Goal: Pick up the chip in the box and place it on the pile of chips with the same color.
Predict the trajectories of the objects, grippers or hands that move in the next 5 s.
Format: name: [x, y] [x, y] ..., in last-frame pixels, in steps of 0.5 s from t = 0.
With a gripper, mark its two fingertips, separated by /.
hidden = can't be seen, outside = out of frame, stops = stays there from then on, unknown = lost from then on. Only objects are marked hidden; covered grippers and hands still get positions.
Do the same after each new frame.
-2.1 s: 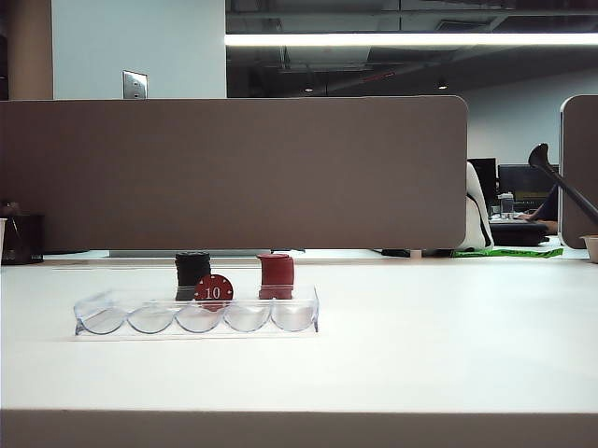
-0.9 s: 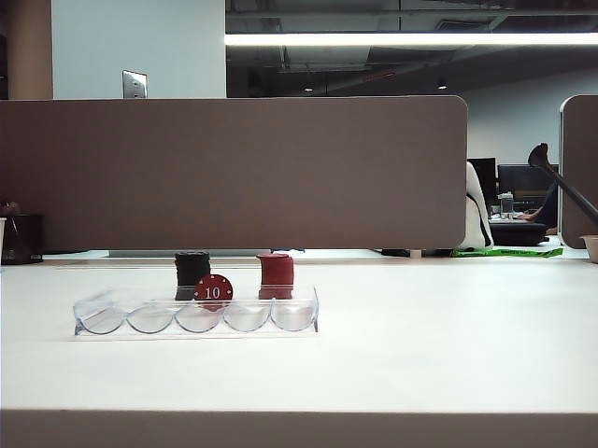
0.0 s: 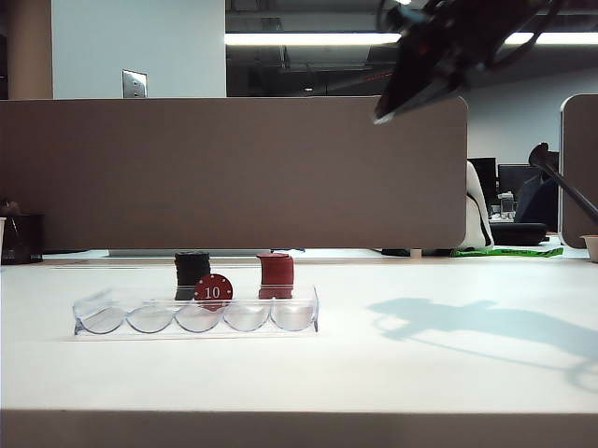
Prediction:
robot's left gripper: outside [26, 53]/[27, 53] [69, 86]/[70, 86] [70, 82]/[71, 82] [74, 79]/[75, 78] [89, 118]/[90, 118] [108, 118]/[111, 117] [108, 115]/[113, 115] [106, 123]/[111, 122] stops
robot's right gripper: [373, 111]/[373, 112] [341, 148]/[341, 148] [340, 147]/[340, 147] [336, 138]/[336, 138] [301, 140]/[301, 140] [262, 169]/[262, 169] [237, 239]/[238, 239] [214, 224]/[224, 222] [206, 222]/[216, 221] [204, 242]/[214, 241] [201, 235]/[211, 233]

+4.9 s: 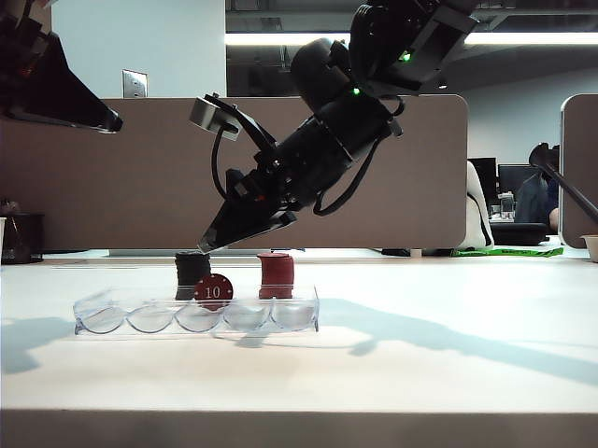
robot's right gripper: [201, 235]/[211, 233] [201, 236]/[212, 234] [201, 240]/[210, 240] [200, 239]/[209, 238] [198, 253]/[211, 250] [201, 261]/[214, 257] [200, 262]/[211, 258] [203, 262]/[209, 259] [205, 263]/[212, 260] [208, 268]/[211, 267] [209, 268]/[210, 267]

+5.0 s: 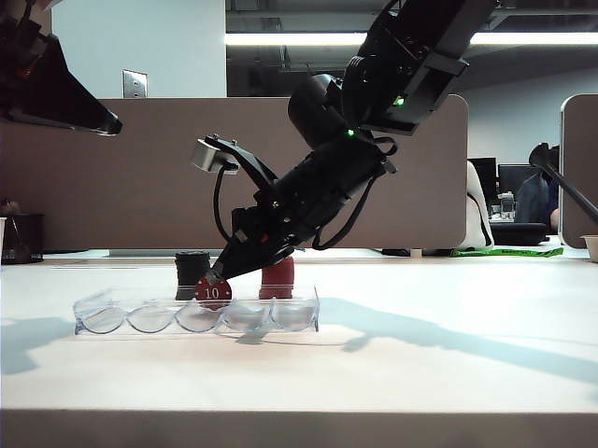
red poker chip: [213, 292] [219, 255] [234, 174] [291, 162] [289, 202] [290, 201] [287, 201] [276, 205] [279, 220] [278, 227] [279, 236]
robot's right gripper: [209, 268]/[210, 267] [208, 222]/[208, 222] [236, 148]/[237, 148] [300, 139]/[300, 140] [302, 186]/[302, 187] [302, 186]/[302, 187] [300, 187]/[301, 188] [286, 189]/[287, 191] [291, 202]/[291, 203] [288, 210]/[288, 212] [289, 220]/[289, 221]

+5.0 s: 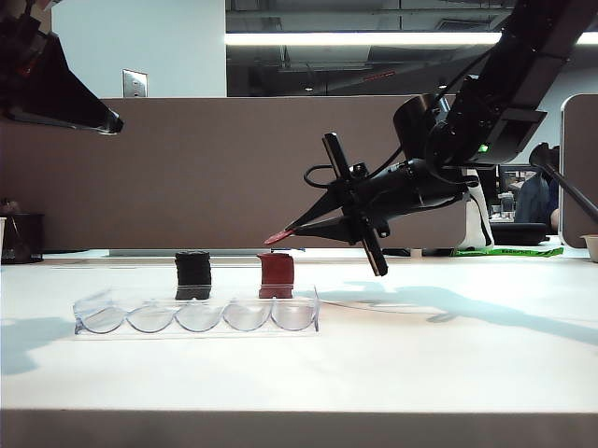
red poker chip: [279, 236] [273, 239] [277, 242] [275, 243] [274, 243] [274, 244] [274, 248] stops
robot's left gripper: [107, 125]/[112, 124] [107, 125]/[112, 124] [107, 125]/[112, 124] [107, 125]/[112, 124] [107, 125]/[112, 124] [107, 125]/[112, 124] [107, 125]/[112, 124] [107, 125]/[112, 124] [99, 130]/[104, 129] [100, 112]/[105, 111] [93, 93]/[94, 93]
robot's right gripper: [289, 220]/[289, 221] [284, 222]/[284, 223] [287, 225]/[288, 226] [286, 226]/[287, 227] [283, 226]/[284, 227] [283, 226]/[284, 227] [285, 225]/[287, 230] [304, 226]/[307, 232] [345, 198]/[345, 198] [399, 106]/[399, 106] [520, 82]/[520, 82]

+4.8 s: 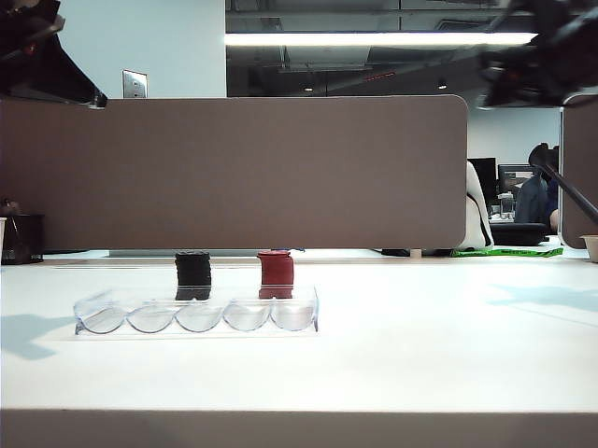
robot's left gripper: [95, 99]/[96, 99] [59, 47]/[60, 47] outside outside outside outside outside outside outside outside outside
robot's right gripper: [483, 96]/[483, 96] [549, 68]/[549, 68] outside outside outside outside outside outside outside outside outside

